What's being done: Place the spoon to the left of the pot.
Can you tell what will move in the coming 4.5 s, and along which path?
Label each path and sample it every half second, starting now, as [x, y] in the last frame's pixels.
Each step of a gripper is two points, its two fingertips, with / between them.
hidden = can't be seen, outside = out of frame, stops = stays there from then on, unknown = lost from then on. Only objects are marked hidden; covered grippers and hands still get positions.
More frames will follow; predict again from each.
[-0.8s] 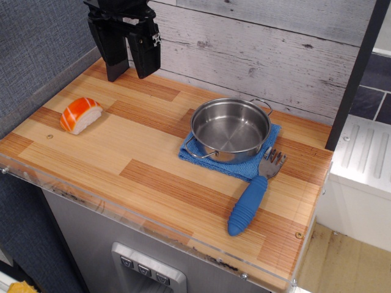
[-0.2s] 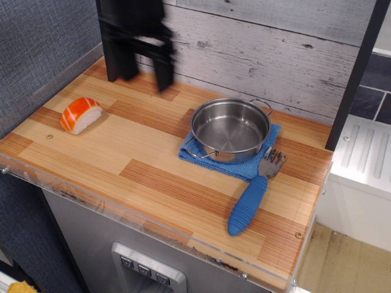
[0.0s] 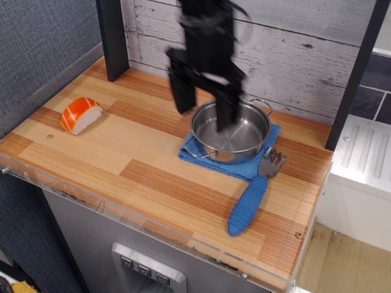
blue-handled fork-like spoon: [255, 192] [255, 192] [254, 192] [256, 195] [258, 201] [235, 150] [165, 112] [136, 108] [137, 118] [137, 121]
black robot gripper: [185, 112]/[225, 129] [243, 158]/[283, 184] [254, 175]/[291, 205] [247, 190]/[279, 219] [240, 204]/[264, 225] [221, 153]/[239, 166] [150, 117]/[167, 126] [121, 114]/[137, 121] [122, 115]/[146, 127] [126, 81]/[156, 99]

